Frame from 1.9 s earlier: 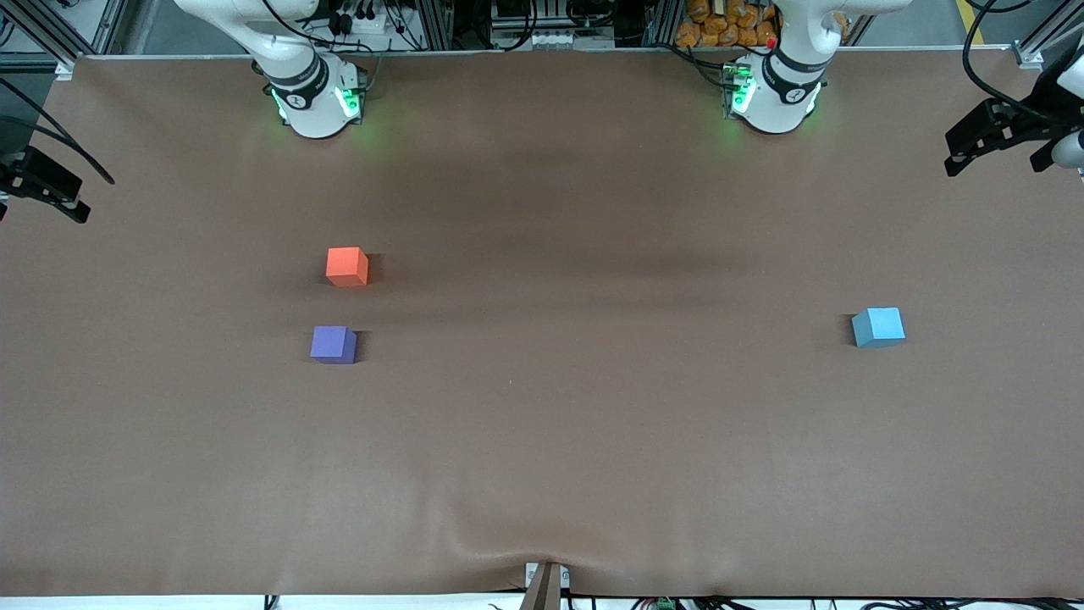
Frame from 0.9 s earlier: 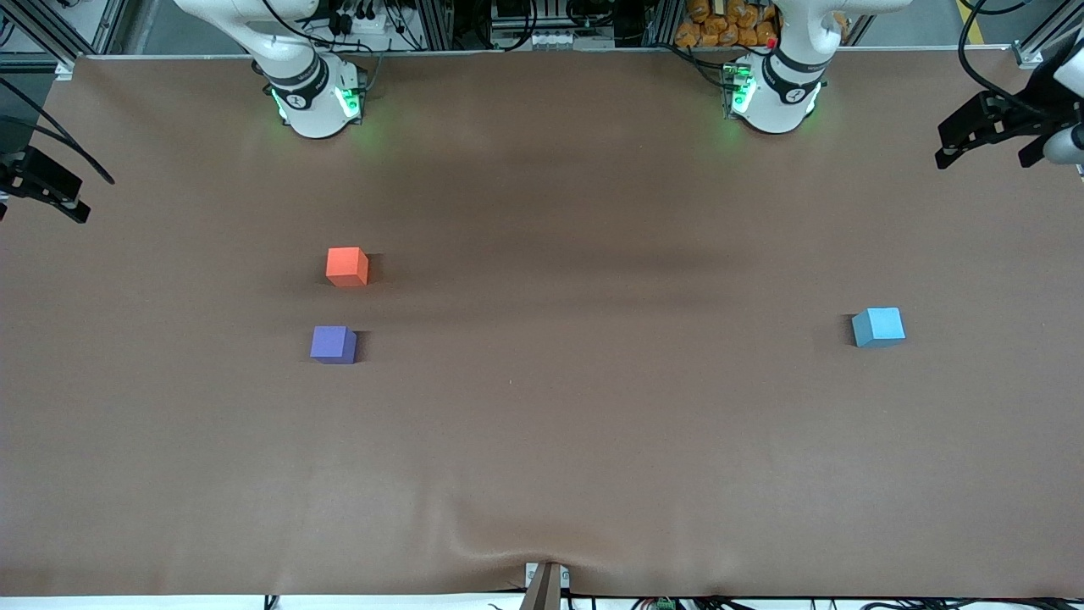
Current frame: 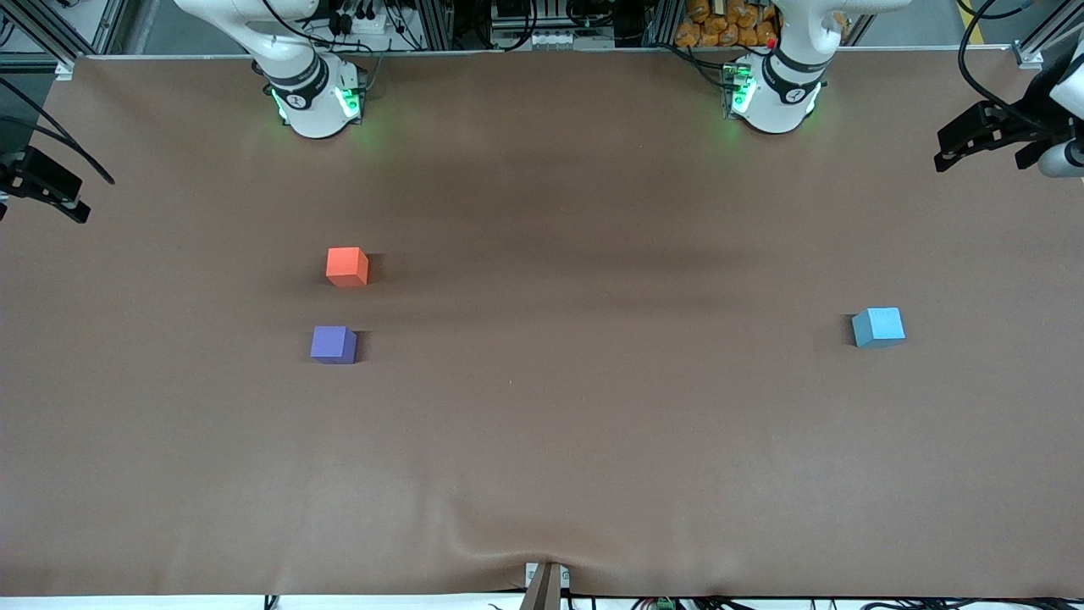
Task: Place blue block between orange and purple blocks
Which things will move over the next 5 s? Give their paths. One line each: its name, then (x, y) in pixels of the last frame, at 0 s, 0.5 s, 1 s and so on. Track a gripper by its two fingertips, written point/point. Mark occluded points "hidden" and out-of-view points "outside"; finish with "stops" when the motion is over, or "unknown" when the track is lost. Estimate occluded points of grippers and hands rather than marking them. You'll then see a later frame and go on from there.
robot's left gripper: (939, 167)/(1013, 163) (938, 172)/(1012, 169) (949, 209)/(1018, 202) (934, 272)/(990, 266) (882, 310)/(930, 305) (879, 326)/(923, 322) (872, 326)/(916, 322) (865, 325)/(908, 321) (861, 328)/(904, 324) (864, 330)/(891, 328) (868, 344)/(895, 342)

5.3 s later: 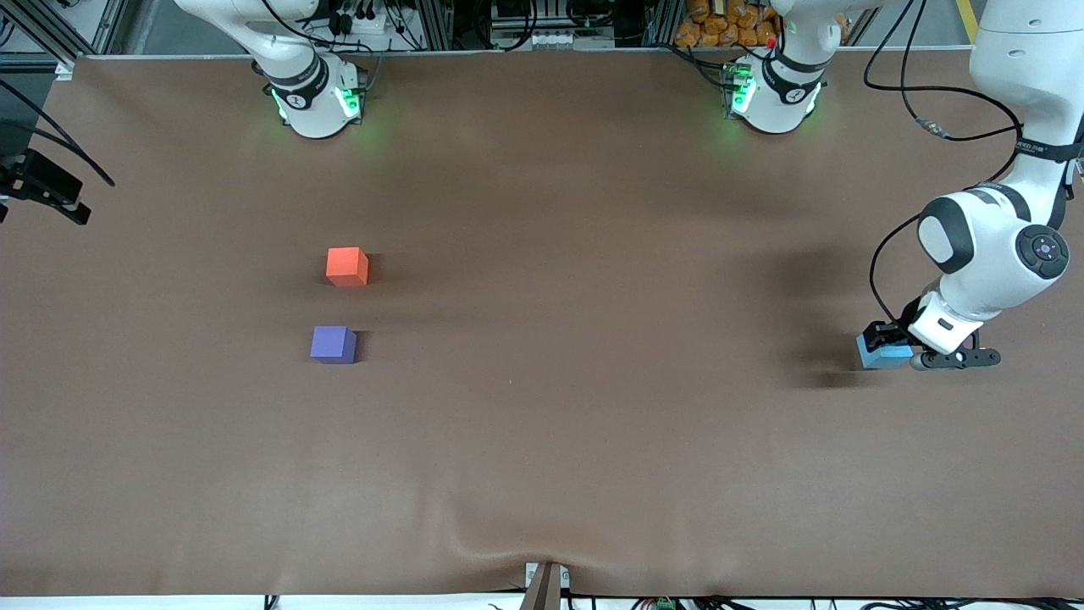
blue block: (884, 349) (881, 356) (867, 359) (854, 361) hidden hidden (493, 291) stops
robot's left gripper: (869, 349)/(895, 347) (868, 355)/(894, 354) (862, 354)/(889, 354) (835, 359)/(862, 359) (733, 346)/(762, 344) (595, 310)/(625, 311) (502, 282)/(529, 284) (472, 282)/(504, 285) (477, 272)/(528, 274) (699, 272)/(766, 262) (868, 250)/(939, 236)
robot's right gripper: (6, 217)/(84, 218) (6, 217)/(84, 218) (6, 216)/(84, 218) (11, 217)/(88, 218) (11, 216)/(87, 217) (11, 216)/(87, 217) (11, 216)/(87, 217) (11, 216)/(87, 217) (11, 216)/(87, 217) (56, 237)/(127, 237) (176, 268)/(238, 264)

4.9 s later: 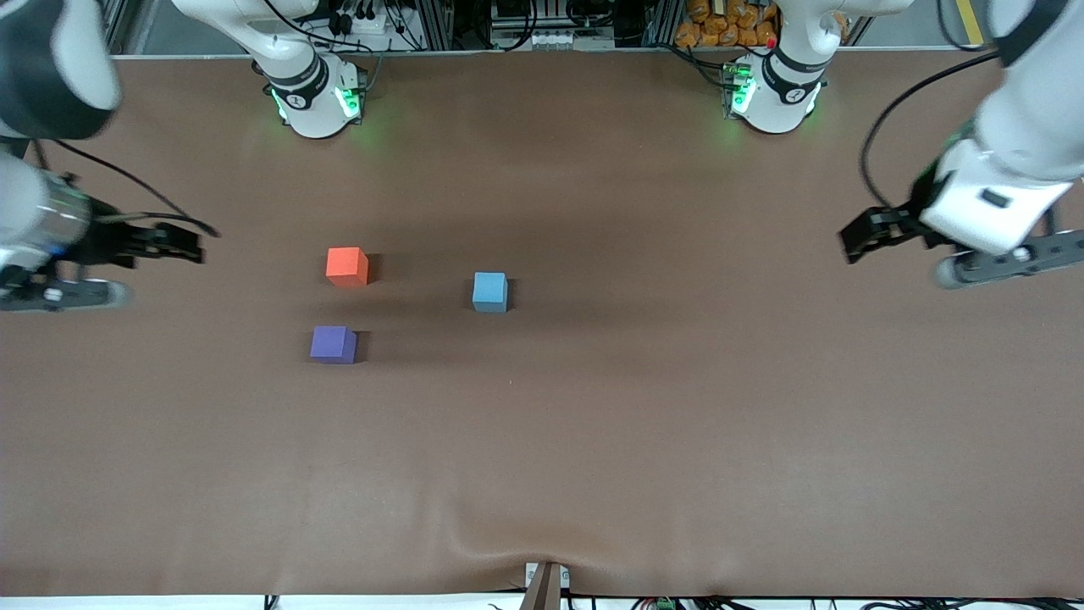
blue block: (490, 291) (490, 291) (490, 291) (490, 291) (490, 293) (490, 297) (453, 299) (399, 298) (362, 293) (341, 297) (338, 301)
robot's left gripper: (850, 256)/(921, 242) (873, 223)/(943, 213) (921, 226)/(990, 214) (945, 230)/(1014, 218) (932, 237)/(1000, 226) (930, 239)/(999, 228) (925, 240)/(993, 229) (909, 238)/(977, 229) (899, 237)/(968, 229) stops
robot's right gripper: (139, 262)/(202, 257) (315, 284)/(370, 281) (412, 283)/(461, 279) (460, 275)/(505, 274) (467, 284)/(510, 286) (479, 289)/(504, 289) (445, 292)/(471, 295) (379, 280)/(404, 283) (345, 277)/(369, 279) (325, 285)/(348, 286) (324, 290)/(347, 292)

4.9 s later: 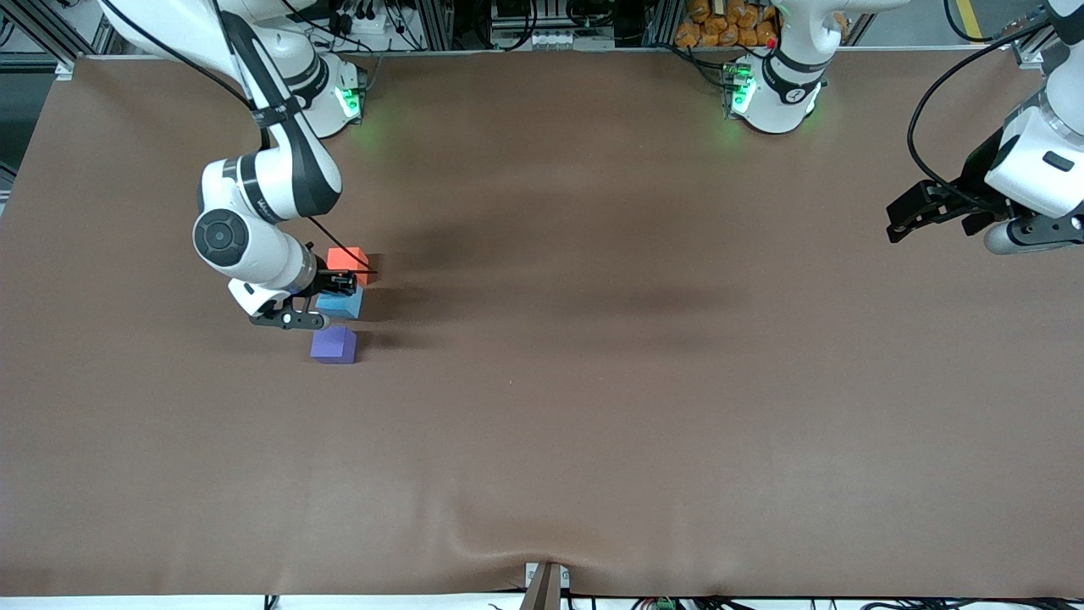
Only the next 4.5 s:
robot's left gripper: (893, 237)/(961, 230) (893, 237)/(962, 230) (894, 237)/(963, 229) (896, 235)/(965, 227) (896, 234)/(965, 227) (896, 234)/(965, 227) (896, 234)/(965, 226) (897, 233)/(966, 226) (894, 220)/(964, 212) (906, 201)/(980, 202)
robot's right gripper: (325, 289)/(348, 290) (318, 293)/(340, 295) (323, 295)/(345, 295) (324, 295)/(347, 295) (323, 294)/(350, 295) (310, 294)/(354, 295) (267, 297)/(320, 298) (157, 279)/(221, 286) (67, 229)/(138, 242) (47, 189)/(122, 194)

